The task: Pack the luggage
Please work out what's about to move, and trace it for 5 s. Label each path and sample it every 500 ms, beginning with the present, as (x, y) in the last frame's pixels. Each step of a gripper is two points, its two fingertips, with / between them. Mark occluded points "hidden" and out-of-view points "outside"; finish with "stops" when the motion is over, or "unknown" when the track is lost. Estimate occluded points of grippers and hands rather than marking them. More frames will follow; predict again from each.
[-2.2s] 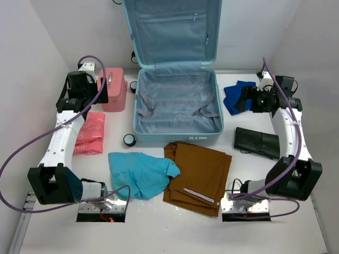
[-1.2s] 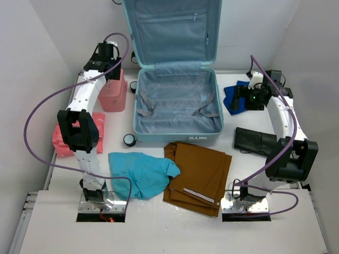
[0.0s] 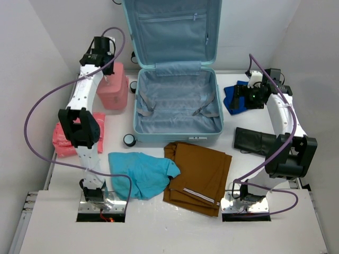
pink cosmetic case: (112, 86) (158, 62) (167, 72) (167, 87) (157, 85) (157, 85) (159, 87) stops
robot's left gripper: (107, 72)/(108, 72) (145, 45)/(145, 45) (161, 61)/(162, 61) (160, 73)/(161, 73) (147, 71)/(148, 71) (148, 70)/(148, 70) (148, 74)/(164, 76) (159, 64)/(164, 65) (152, 64)/(152, 64) (155, 68)/(155, 68) (158, 61)/(158, 61)
robot's right gripper: (229, 108)/(246, 107) (228, 104)/(245, 104) (224, 92)/(239, 95) (222, 94)/(235, 97) (221, 94)/(235, 98) (221, 94)/(235, 98) (221, 95)/(235, 98) (221, 96)/(235, 99) (221, 96)/(234, 98) stops

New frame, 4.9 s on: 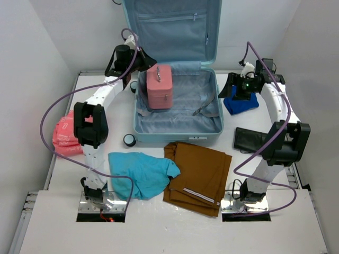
robot's left gripper: (157, 61)/(157, 61) (164, 64)/(164, 64) (156, 68)/(156, 68) (154, 71)/(154, 71) (184, 76)/(184, 76) (159, 64)/(159, 64) (159, 65)/(159, 65) (165, 67)/(165, 67) (154, 71)/(154, 71) (135, 37)/(150, 36) (98, 37)/(117, 36)
robot's right gripper: (219, 97)/(232, 99) (219, 98)/(231, 100) (220, 101)/(234, 103) (222, 103)/(235, 105) (222, 104)/(235, 106) (223, 105)/(236, 107) (222, 105)/(235, 108) (222, 106)/(235, 108) (222, 105)/(235, 107) (219, 118)/(228, 115) (218, 173)/(221, 161)

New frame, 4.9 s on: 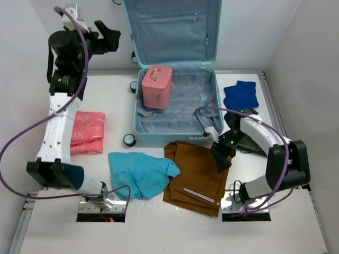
folded brown trousers: (197, 178) (197, 178) (197, 178) (197, 178) (195, 177) (191, 154) (190, 130) (192, 106) (192, 104) stops
robot's left gripper: (98, 32)/(118, 31) (99, 55)/(117, 52) (99, 58)/(118, 55) (98, 58)/(116, 55) (101, 66)/(118, 63) (99, 65)/(117, 62) (101, 67)/(119, 64) (106, 73)/(122, 69) (109, 77)/(125, 73) (107, 75)/(124, 72) (86, 86)/(105, 83)
robot's right gripper: (218, 172)/(221, 161) (214, 168)/(220, 154) (209, 167)/(211, 151) (209, 157)/(209, 154) (207, 153)/(207, 153) (200, 126)/(200, 125) (198, 94)/(198, 94) (199, 81)/(199, 81) (196, 75)/(196, 75) (188, 75)/(197, 68) (206, 55)/(221, 43)

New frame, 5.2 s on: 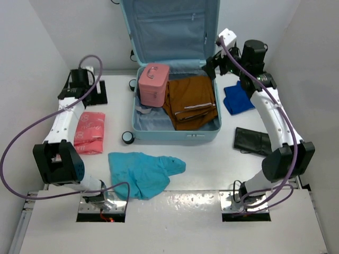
coral pink patterned garment: (79, 133) (79, 133) (79, 133) (88, 122) (116, 105) (147, 109) (158, 114) stops
turquoise shirt: (144, 175) (144, 175) (144, 175) (144, 175) (144, 175) (144, 175) (144, 175) (144, 175) (144, 175) (144, 175) (150, 171)
robot's left gripper: (86, 102)/(105, 101) (93, 131)/(111, 132) (93, 137)/(104, 137) (100, 133)/(100, 133) (128, 99)/(128, 99) (168, 115)/(168, 115) (181, 126)/(181, 126) (174, 122)/(186, 121) (128, 68)/(146, 65) (69, 101)/(84, 88) (57, 104)/(72, 91)
robot's right gripper: (204, 66)/(218, 53) (203, 100)/(216, 90) (205, 100)/(218, 90) (207, 99)/(220, 89) (208, 102)/(222, 91) (211, 104)/(224, 93) (216, 104)/(230, 93) (215, 105)/(228, 94) (187, 138)/(193, 122) (156, 186)/(153, 167) (147, 178)/(146, 167)

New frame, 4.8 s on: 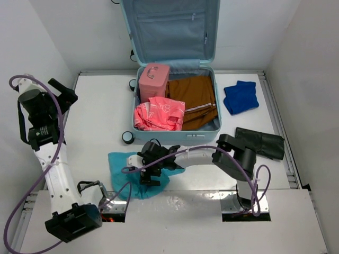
turquoise shirt: (144, 175) (159, 167) (170, 129) (182, 113) (184, 117) stops
dark blue cloth: (241, 97) (241, 97) (241, 97) (241, 97) (241, 97) (241, 97) (241, 97) (236, 97) (213, 92) (191, 86) (192, 96)
robot's left gripper: (57, 104)/(72, 90) (65, 103)/(80, 91) (88, 99)/(104, 90) (89, 98)/(105, 90) (94, 98)/(111, 91) (97, 88)/(115, 83) (97, 91)/(115, 85) (96, 92)/(113, 86) (98, 92)/(115, 85) (95, 90)/(112, 84) (96, 90)/(113, 83)
robot's right gripper: (148, 184)/(146, 166) (162, 165)/(162, 164) (176, 107)/(178, 105) (194, 114)/(195, 113) (199, 127)/(206, 116) (228, 70)/(246, 65) (239, 97)/(255, 96) (242, 99)/(243, 99) (231, 50)/(233, 50) (192, 80)/(193, 80) (193, 88)/(206, 87)

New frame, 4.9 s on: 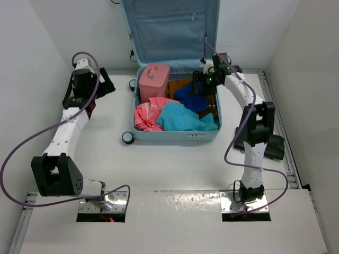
black leather pouch: (259, 143) (259, 143) (259, 143) (260, 142) (260, 138) (263, 100) (222, 77) (199, 81) (191, 83) stops
robot's left gripper: (95, 90)/(112, 83) (99, 87)/(116, 83) (102, 87)/(119, 84) (103, 89)/(120, 86) (104, 90)/(121, 87) (104, 90)/(121, 87) (101, 89)/(118, 86) (89, 92)/(106, 88) (93, 84)/(110, 79) (116, 41)/(126, 39) (127, 24)/(132, 24)
robot's right gripper: (190, 95)/(202, 95) (242, 102)/(256, 92) (256, 158)/(265, 143) (252, 157)/(257, 144) (258, 140)/(258, 140) (265, 107)/(265, 107) (217, 74)/(218, 74) (191, 83)/(191, 82) (190, 89)/(199, 78) (218, 55)/(235, 51) (226, 59)/(241, 58)

